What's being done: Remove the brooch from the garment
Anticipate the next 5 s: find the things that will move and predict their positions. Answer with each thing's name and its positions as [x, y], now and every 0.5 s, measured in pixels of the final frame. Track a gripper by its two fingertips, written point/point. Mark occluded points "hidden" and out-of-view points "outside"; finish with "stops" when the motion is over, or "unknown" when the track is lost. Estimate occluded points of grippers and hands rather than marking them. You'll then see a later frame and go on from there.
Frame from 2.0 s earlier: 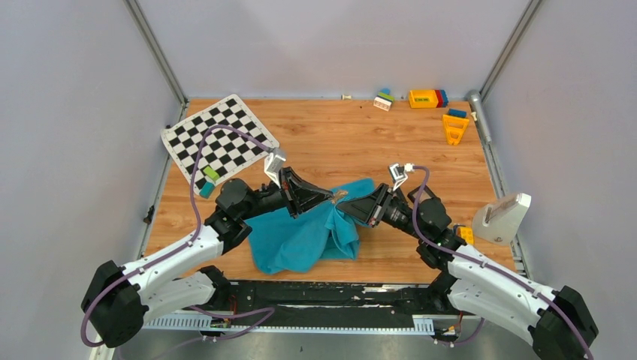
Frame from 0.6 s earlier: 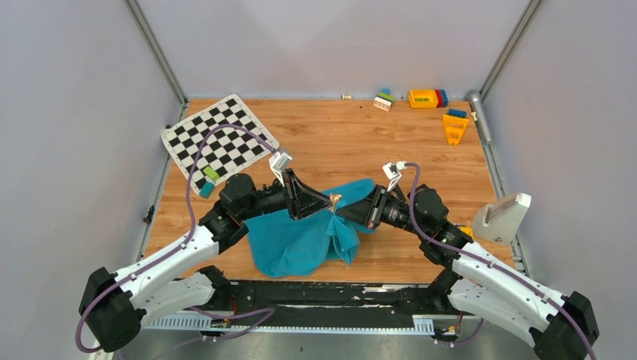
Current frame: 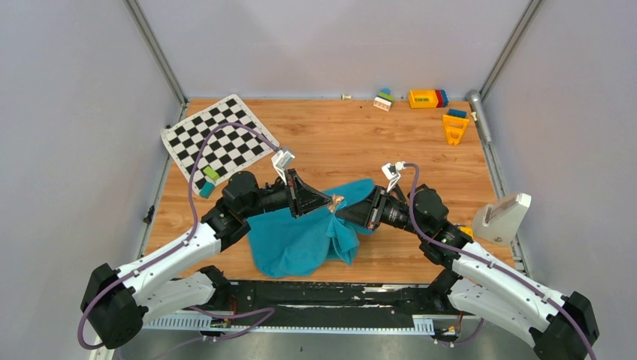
gold brooch: [335, 202] [333, 205] [334, 205] [335, 204] [333, 205] [329, 208] [321, 210] [308, 210] hidden hidden hidden
robot's left gripper: [333, 200]/[333, 200] [329, 200]/[329, 200] [332, 200]/[332, 200] [332, 200]/[332, 200] [332, 200]/[332, 200] [328, 205]/[328, 205] [319, 207]/[319, 207] [311, 196]/[311, 196] [277, 202]/[277, 202] [269, 195]/[269, 195] [273, 199]/[273, 199]
robot's right gripper: [336, 213]/[336, 213] [342, 210]/[345, 207] [338, 208]/[339, 205] [338, 207]/[338, 207] [334, 208]/[334, 208] [329, 212]/[335, 210] [331, 210]/[338, 209] [332, 211]/[342, 210] [337, 210]/[347, 208] [332, 214]/[343, 210] [288, 227]/[299, 216]

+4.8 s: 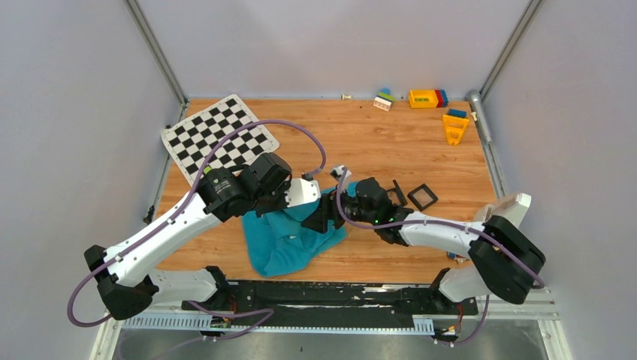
gold brooch: hidden hidden hidden hidden hidden [319, 181] [327, 186] [331, 188] stops
robot's left gripper: [272, 198]/[272, 198] [275, 200]/[275, 200] [276, 199]/[276, 199] [286, 193]/[286, 193] [303, 179]/[303, 179] [311, 172]/[311, 172] [322, 185]/[322, 185] [325, 184]/[325, 184] stops
robot's right gripper: [301, 223]/[313, 214] [283, 227]/[286, 223] [314, 204]/[315, 204] [328, 201]/[340, 198] [343, 201]/[355, 191] [340, 210]/[352, 194] [334, 207]/[345, 189] stops

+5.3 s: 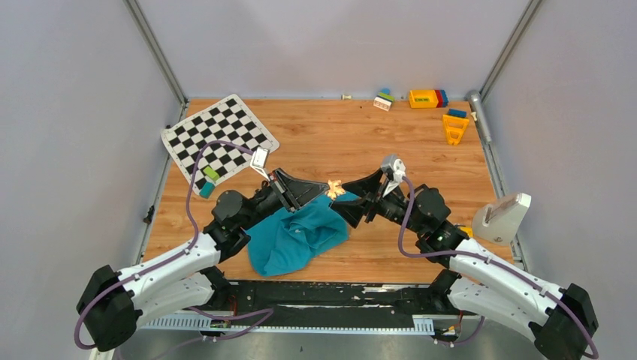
robot's right gripper: [330, 203]/[341, 186] [331, 200]/[340, 182] [330, 196]/[336, 186] [326, 202]/[338, 187] [337, 198]/[346, 190] [340, 198]/[344, 194] [339, 197]/[343, 195] [341, 199]/[347, 194] [336, 198]/[341, 195] stops

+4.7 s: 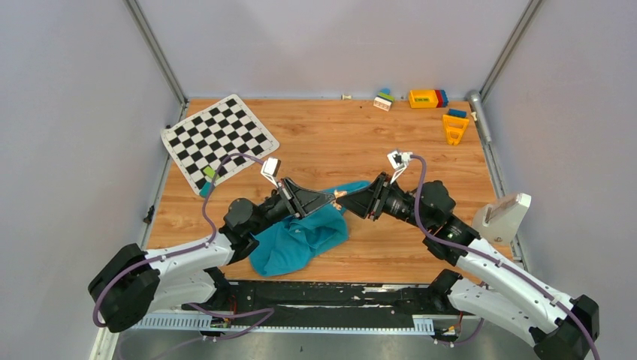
gold brooch: [339, 198] [338, 198] [338, 199] [339, 200] [340, 202] [341, 204] [340, 205] [339, 209] stops
robot's left gripper: [334, 195]/[334, 195] [333, 195]/[333, 195] [333, 195]/[333, 195] [333, 195]/[333, 195] [334, 196]/[334, 196] [336, 197]/[336, 197] [337, 198]/[337, 199] [320, 200]/[322, 202] [327, 212]/[329, 214] [330, 214]/[331, 215] [335, 212]/[335, 212]
robot's right gripper: [337, 199]/[340, 197] [335, 201]/[338, 200] [337, 204]/[343, 201] [345, 210]/[350, 201] [348, 209]/[353, 201] [347, 206]/[349, 204] [346, 206]/[347, 206] [347, 210]/[347, 209] [344, 213]/[345, 213] stops

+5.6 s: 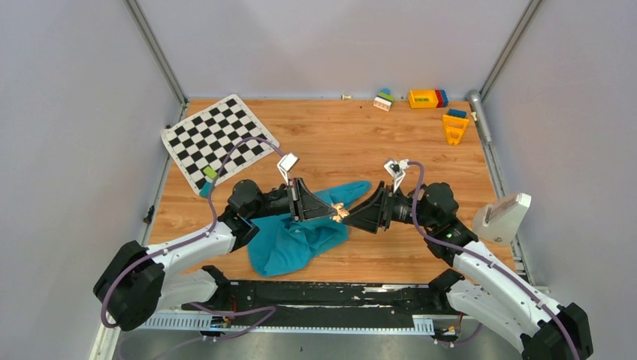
gold brooch: [339, 212] [341, 215] [341, 216] [341, 216] [341, 215] [341, 214] [341, 213] [341, 212] [342, 213] [348, 198] hidden
robot's left gripper: [337, 211]/[337, 211] [341, 215]/[341, 215] [341, 216]/[341, 216] [342, 215]/[342, 215] [342, 215]/[342, 215] [342, 214]/[342, 214] [341, 213]/[341, 213] [340, 212]/[340, 212] [340, 213]/[340, 213] [348, 198]/[348, 198] [360, 194]/[360, 194]
robot's right gripper: [343, 219]/[346, 213] [343, 217]/[344, 214] [342, 219]/[344, 214] [343, 219]/[344, 213] [342, 216]/[344, 213] [343, 213]/[345, 211] [343, 211]/[345, 210] [343, 210]/[346, 209] [347, 211]/[354, 207] [366, 196]/[386, 199] [400, 186]/[422, 197]

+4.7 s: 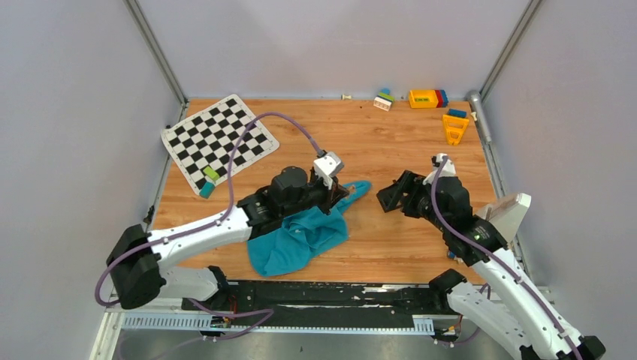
gold brooch: [351, 190] hidden [370, 197] [366, 200] [359, 195] [336, 184] [352, 199] [363, 199] stops
black square display frame: [391, 199] [391, 199] [391, 199] [391, 199] [390, 199] [387, 199] [384, 201] [378, 199] [373, 199] stops
robot's left gripper: [348, 191]/[348, 191] [366, 194]/[366, 194] [369, 196]/[369, 196] [364, 198]/[364, 198] [333, 193]/[333, 193] [324, 184]/[324, 184] [354, 191]/[354, 191] [361, 197]/[361, 197] [366, 200]/[366, 200] [363, 202]/[363, 202] [360, 195]/[360, 195]
robot's right gripper: [381, 192]/[403, 197] [404, 185]/[424, 197] [400, 189]/[418, 197] [398, 188]/[415, 194] [394, 191]/[406, 193] [387, 196]/[393, 196] [384, 196]/[392, 197] [388, 198]/[391, 199] [387, 198]/[389, 199] [384, 204]/[387, 204] [384, 207]/[386, 207]

